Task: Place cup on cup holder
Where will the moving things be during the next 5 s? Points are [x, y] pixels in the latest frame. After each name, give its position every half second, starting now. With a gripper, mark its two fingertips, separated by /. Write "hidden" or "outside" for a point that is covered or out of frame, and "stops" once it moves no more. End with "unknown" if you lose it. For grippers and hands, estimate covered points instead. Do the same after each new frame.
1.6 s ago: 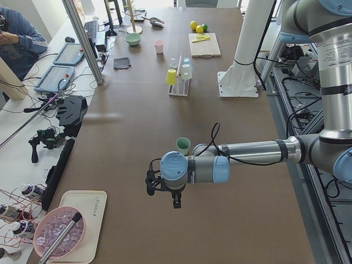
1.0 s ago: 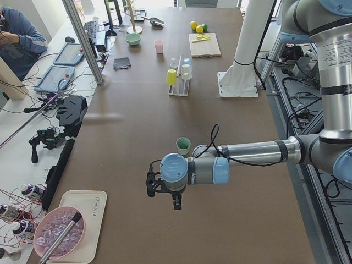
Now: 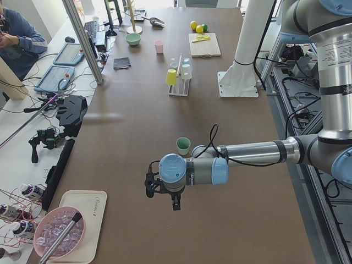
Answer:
robot's left gripper: [177, 203]/[175, 183] [174, 202]/[173, 181] [168, 198]/[168, 178] [162, 202]/[163, 181] [159, 203]/[160, 182] [159, 204]/[160, 183] [160, 206]/[161, 185] [160, 207]/[161, 186] [159, 207]/[161, 186] [151, 200]/[154, 179] [131, 182]/[136, 164]
robot's right gripper: [175, 4]/outside [175, 4]/outside [175, 4]/outside [176, 4]/outside [177, 4]/outside [177, 5]/[176, 1] [175, 7]/[174, 2] [168, 15]/[167, 10] [163, 24]/[163, 18] [155, 29]/[155, 22] [149, 35]/[149, 29]

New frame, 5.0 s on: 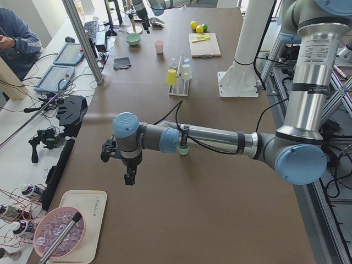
robot's left gripper: [133, 184]/[139, 165] [118, 168]/[125, 153] [126, 153]/[133, 140] [141, 150]/[147, 138] [148, 145]/[154, 135] [156, 145]/[162, 135] [163, 143]/[169, 133] [169, 142]/[176, 132] [174, 146]/[183, 137] [175, 148]/[185, 139] [176, 149]/[187, 140]
robot's right gripper: [149, 34]/[149, 28] [149, 42]/[149, 36] [150, 46]/[149, 40] [149, 47]/[148, 42] [150, 49]/[149, 43] [153, 53]/[151, 47] [155, 55]/[153, 49] [156, 54]/[154, 48] [158, 52]/[156, 46] stops

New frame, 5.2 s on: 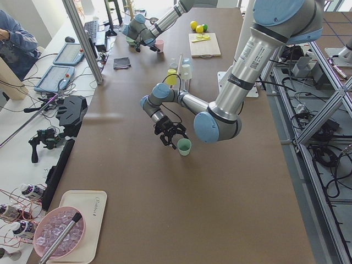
pink cup: [159, 46] [152, 39] [145, 32] [136, 27] [135, 29] [135, 32] [139, 30] [144, 30] [149, 36] [153, 41] [158, 48]
robot's left gripper: [177, 149]/[188, 140] [178, 150]/[189, 141] [179, 151]/[189, 142] [178, 151]/[189, 142] [177, 152]/[188, 143] [177, 152]/[188, 143] [178, 152]/[189, 144] [179, 152]/[189, 143] [181, 153]/[191, 144] [182, 154]/[192, 145] [184, 153]/[192, 145]
robot's right gripper: [160, 51]/[158, 48] [155, 46]/[154, 42] [144, 39]/[142, 36] [134, 33]/[131, 30] [131, 35]/[127, 32] [131, 39]/[127, 37] [139, 32]/[133, 31] [142, 25]/[136, 24] [143, 25]/[136, 25] [152, 38]/[145, 39] [159, 45]/[152, 47]

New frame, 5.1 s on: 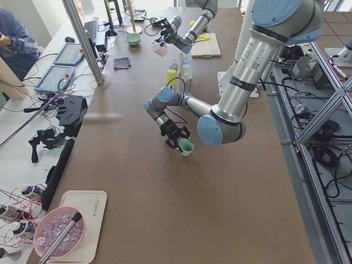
green cup: [186, 147] [165, 138] [152, 120] [144, 97] [137, 74] [154, 60] [167, 55] [176, 56] [183, 57] [183, 60] [183, 62]
pink cup: [159, 49] [166, 52] [169, 54] [170, 55] [171, 56] [171, 56] [171, 56] [171, 56] [172, 56] [172, 58] [172, 60]
robot's left gripper: [183, 152]/[191, 145] [162, 147]/[172, 141] [136, 127]/[147, 123] [124, 100]/[135, 99] [133, 78]/[144, 77] [148, 64]/[158, 64] [166, 58]/[176, 57] [176, 58]/[186, 57] [178, 62]/[187, 61] [179, 66]/[188, 64] [180, 67]/[190, 65]
robot's right gripper: [160, 46]/[153, 48] [168, 51]/[161, 54] [169, 52]/[162, 54] [168, 50]/[161, 52] [170, 52]/[162, 54] [171, 54]/[163, 56] [174, 54]/[166, 56] [174, 54]/[166, 55] [174, 53]/[167, 55] [175, 51]/[165, 53] [174, 47]/[163, 50]

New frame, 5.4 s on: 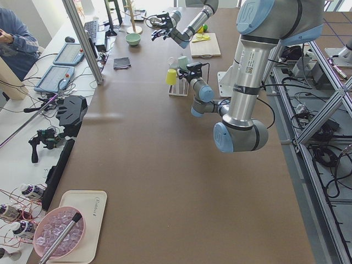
green cup: [183, 64] [183, 65] [184, 69] [185, 75] [186, 79] stops
robot's left gripper: [179, 68]/[188, 66] [178, 69]/[188, 67] [178, 70]/[189, 67] [178, 70]/[190, 67] [168, 66]/[180, 63] [143, 77]/[155, 74] [122, 100]/[132, 91] [122, 126]/[127, 110] [140, 162]/[134, 143] [150, 188]/[146, 169] [150, 194]/[147, 174]
robot's right gripper: [163, 39]/[152, 40] [144, 36]/[136, 35] [143, 41]/[138, 37] [151, 40]/[149, 35] [156, 37]/[153, 29] [157, 19]/[155, 12] [164, 6]/[162, 0] [174, 3]/outside stops

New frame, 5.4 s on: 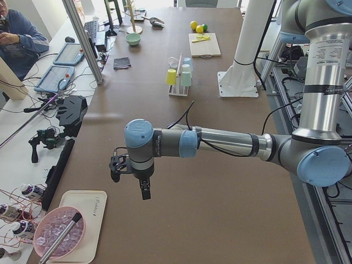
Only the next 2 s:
robot's left gripper: [146, 196]/[144, 176] [146, 186]/[144, 166] [147, 185]/[146, 164] [147, 185]/[151, 165] [147, 188]/[154, 168]

